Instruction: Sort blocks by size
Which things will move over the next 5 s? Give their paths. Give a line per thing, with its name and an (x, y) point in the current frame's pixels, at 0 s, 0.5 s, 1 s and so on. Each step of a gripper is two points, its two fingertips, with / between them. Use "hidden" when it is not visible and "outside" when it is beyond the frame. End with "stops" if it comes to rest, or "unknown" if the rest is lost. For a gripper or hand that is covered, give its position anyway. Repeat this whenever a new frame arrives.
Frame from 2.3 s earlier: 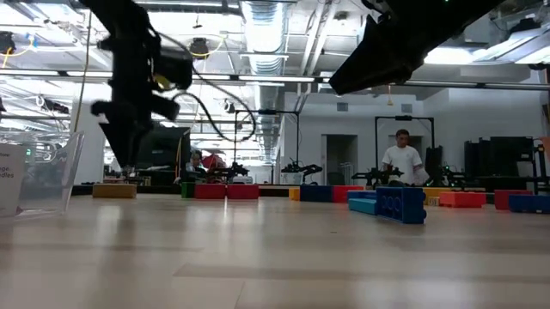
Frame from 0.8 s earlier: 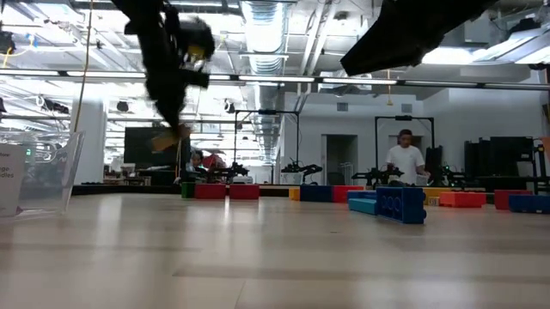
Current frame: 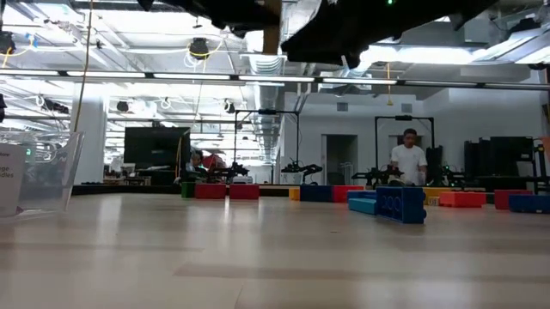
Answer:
tan wooden block: (272, 24) (287, 23) (294, 24) (381, 46) (468, 67) hidden hidden hidden hidden hidden hidden
robot's left gripper: (278, 26)/(277, 24) (296, 18)/(295, 16) (302, 16)/(301, 14) (302, 31)/(300, 27) (249, 86)/(241, 78) (242, 103)/(232, 97) (245, 97)/(237, 96) (222, 113)/(212, 113) (203, 136)/(194, 138) (203, 79)/(201, 75) (196, 91)/(193, 87)
robot's right gripper: (282, 50)/(289, 59) (283, 53)/(289, 61) (280, 50)/(286, 57) (285, 53)/(288, 56) (478, 91)/(472, 101) outside outside/(540, 64) (404, 161)/(409, 159) (391, 168)/(395, 167) (396, 181)/(414, 183) (386, 208)/(401, 203)

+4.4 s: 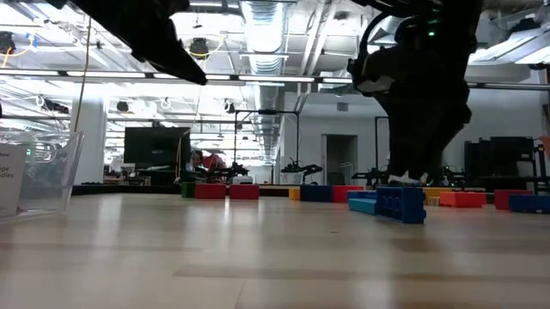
blue studded brick: (400, 204) (396, 206) (408, 168) (510, 79) hidden hidden hidden hidden hidden hidden hidden
robot's left gripper: (207, 83)/(205, 79) (196, 91)/(194, 87) (194, 93)/(191, 90) (189, 97)/(186, 95) (190, 97)/(187, 94) (194, 93)/(191, 90) (204, 78)/(199, 71) (207, 103)/(201, 101) (220, 111)/(215, 111) (206, 118)/(199, 118) (197, 101)/(190, 99)
robot's right gripper: (397, 176)/(414, 179) (385, 210)/(402, 205) (380, 164)/(393, 167) (493, 79)/(495, 96) outside outside outside (511, 134)/(517, 131) (495, 165)/(506, 160) (496, 187)/(505, 181) (507, 200)/(510, 198)

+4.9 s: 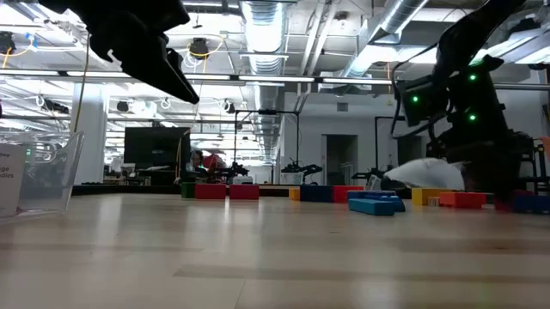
robot's left gripper: (197, 101)/(190, 99) (191, 108)/(184, 107) (185, 113)/(179, 112) (188, 110)/(182, 109) (192, 107)/(186, 106) (191, 108)/(185, 107) (192, 107)/(186, 107) (187, 111)/(180, 112) (187, 112)/(180, 112) (176, 120)/(169, 121) (183, 115)/(176, 115)
robot's right gripper: (509, 201)/(514, 197) (505, 164)/(507, 163) outside outside (528, 114)/(534, 120) (530, 167)/(536, 163) (523, 189)/(530, 184) (527, 221)/(529, 215) (467, 181)/(471, 179) (538, 75)/(537, 93) outside

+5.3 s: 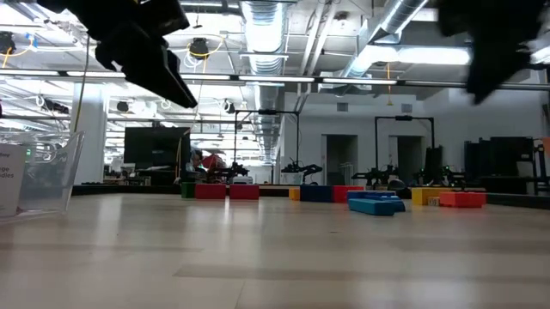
yellow rectangular block: (431, 196) (431, 196) (431, 196) (432, 194) (434, 191) (423, 132) (472, 82) (526, 141) (478, 215) (454, 231) (466, 232)
orange studded brick: (462, 199) (462, 199) (462, 199) (473, 200) (499, 202) (499, 202) (499, 202) hidden hidden hidden hidden
small wooden alphabet cube: (436, 201) (436, 201) (436, 201) (445, 201) (467, 200) (467, 200) (467, 200) (467, 200) hidden hidden hidden
robot's left gripper: (195, 104)/(190, 105) (189, 110)/(183, 111) (188, 111)/(182, 113) (188, 115)/(182, 118) (189, 115)/(183, 117) (189, 115)/(183, 118) (185, 118)/(180, 121) (184, 119)/(178, 120) (193, 104)/(179, 96) (240, 111)/(217, 101) (361, 130)/(348, 126)
robot's right gripper: (469, 94)/(476, 105) (415, 155)/(419, 153) (431, 188)/(422, 183) (437, 197)/(428, 194) (429, 198)/(423, 195) (380, 139)/(377, 139) (438, 70)/(430, 79) outside (467, 76)/(467, 86) (441, 59)/(440, 69) (480, 63)/(483, 66)

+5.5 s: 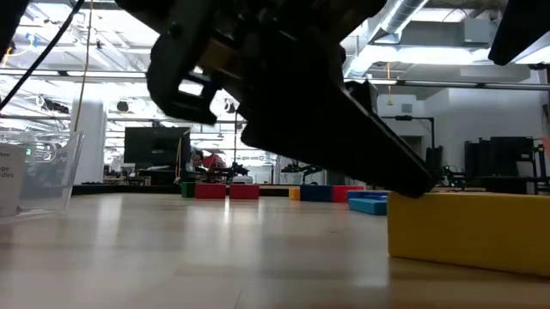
yellow rectangular block: (477, 233) (481, 229) (457, 223) (457, 223) (457, 223) (457, 223) (454, 224) (436, 221) (443, 209) (505, 102) hidden
robot's left gripper: (418, 181)/(406, 183) (410, 175)/(408, 182) (356, 109)/(351, 106) (255, 90)/(248, 86) (230, 65)/(224, 58) (225, 79)/(221, 74) (219, 88)/(215, 84) (217, 91)/(212, 87) (215, 94)/(210, 91) (213, 97)/(208, 94) (211, 100)/(206, 97)
robot's right gripper: (490, 61)/(495, 64) (490, 61)/(494, 64) (485, 59)/(493, 71) (465, 99)/(444, 113) (500, 120)/(401, 114) (503, 184)/(405, 157) (486, 220)/(394, 193) (466, 224)/(408, 211) (476, 207)/(429, 201) (533, 94)/(488, 106) outside

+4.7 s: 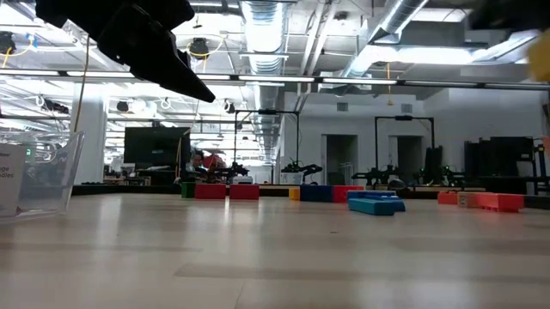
robot's left gripper: (213, 98)/(207, 95) (211, 100)/(206, 97) (217, 97)/(212, 93) (215, 117)/(210, 118) (213, 117)/(206, 118) (215, 114)/(208, 115) (213, 117)/(206, 119) (210, 120)/(203, 122) (210, 121)/(203, 122) (213, 117)/(207, 118) (213, 117)/(206, 118)
robot's right gripper: outside outside (435, 99)/(433, 95) (377, 163)/(383, 159) (393, 185)/(392, 179) (387, 196)/(385, 188) (383, 215)/(381, 209) (419, 166)/(418, 165) outside outside (515, 134)/(533, 127)

